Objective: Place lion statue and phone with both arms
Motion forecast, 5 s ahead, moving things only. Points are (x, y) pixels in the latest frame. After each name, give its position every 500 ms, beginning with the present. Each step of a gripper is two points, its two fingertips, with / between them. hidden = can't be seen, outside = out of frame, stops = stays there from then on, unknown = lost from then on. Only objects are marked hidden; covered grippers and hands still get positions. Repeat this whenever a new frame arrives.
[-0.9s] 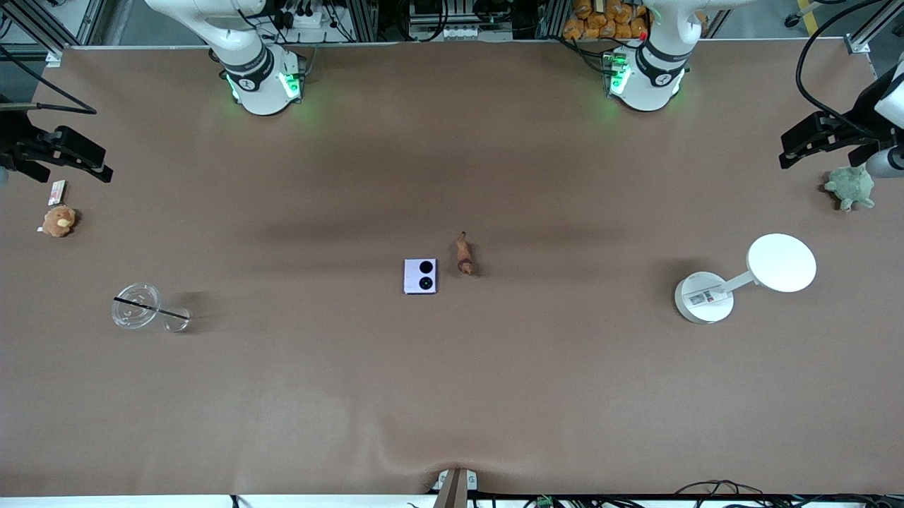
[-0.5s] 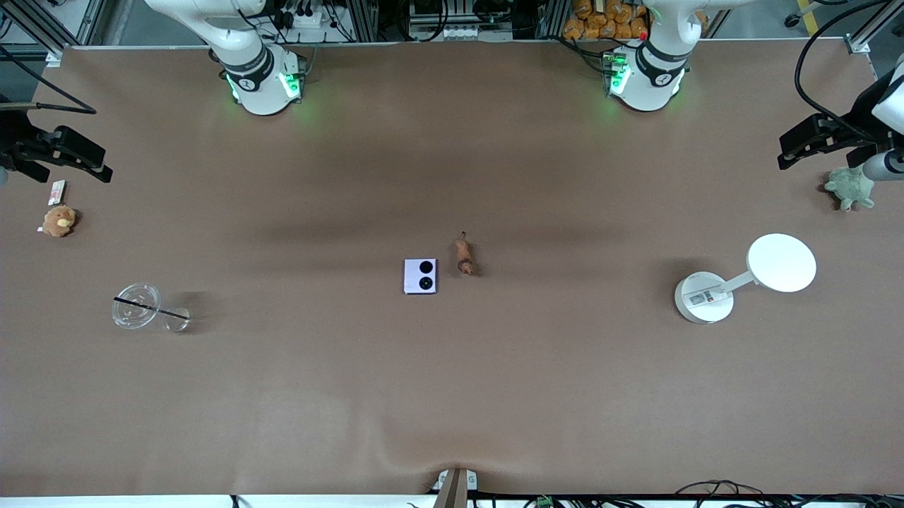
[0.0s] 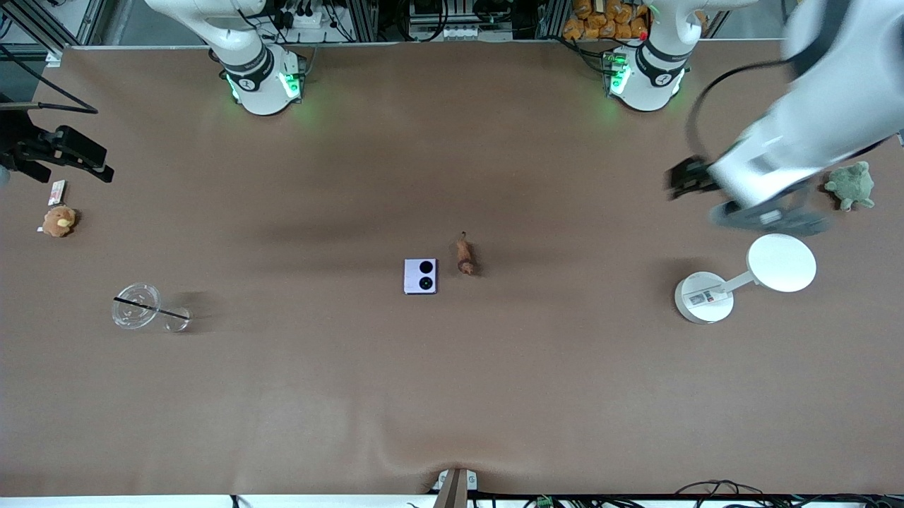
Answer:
brown lion statue: (465, 255) (465, 255) hidden hidden hidden hidden hidden hidden hidden (658, 303) (658, 302)
lavender flip phone: (420, 275) (420, 275) (420, 275) (420, 275) (420, 275) (420, 275) (420, 275) (420, 275) (420, 275) (420, 275) (381, 291)
robot's left gripper: (675, 197)/(731, 203) (509, 241)/(554, 243) (456, 258)/(496, 256) (447, 263)/(483, 260) (460, 268)/(476, 267) (488, 298)/(503, 297) (581, 324)/(598, 323) (655, 330)/(671, 329) (646, 324)/(661, 323) (652, 316)/(666, 317) (652, 315)/(667, 316)
robot's right gripper: (52, 178)/(110, 177) (57, 179)/(114, 178) (84, 187)/(138, 183) (161, 223)/(209, 215) (232, 246)/(274, 237) (308, 274)/(347, 262) (390, 273)/(427, 273) (404, 275)/(440, 273) (400, 281)/(435, 280) (402, 282)/(433, 282) (370, 294)/(403, 295)

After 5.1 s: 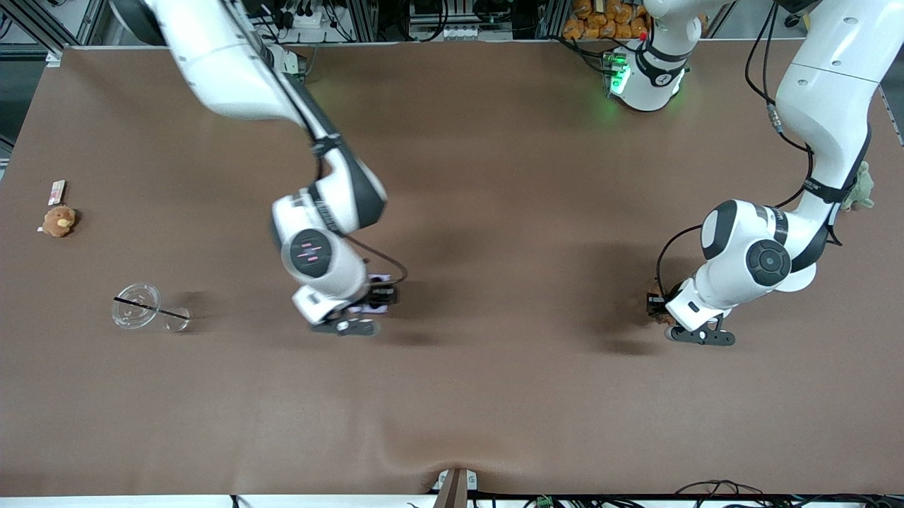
lavender flip phone: (371, 295) (263, 312) (236, 319) (214, 320) stops
robot's left gripper: (652, 314)/(667, 316) (646, 313)/(679, 316) (660, 315)/(702, 319) (670, 300)/(720, 307) (702, 285)/(759, 290) (718, 261)/(780, 264) (731, 257)/(793, 256) (739, 215)/(801, 211) (743, 166)/(801, 161) (748, 154)/(807, 149) (749, 158)/(807, 153)
robot's right gripper: (354, 298)/(387, 300) (244, 319)/(279, 319) (219, 326)/(252, 325) (197, 325)/(229, 324) (189, 336)/(227, 333) (140, 316)/(187, 311) (87, 225)/(144, 221) (88, 182)/(141, 185) (72, 171)/(126, 174) (82, 172)/(137, 173) (79, 181)/(133, 182)

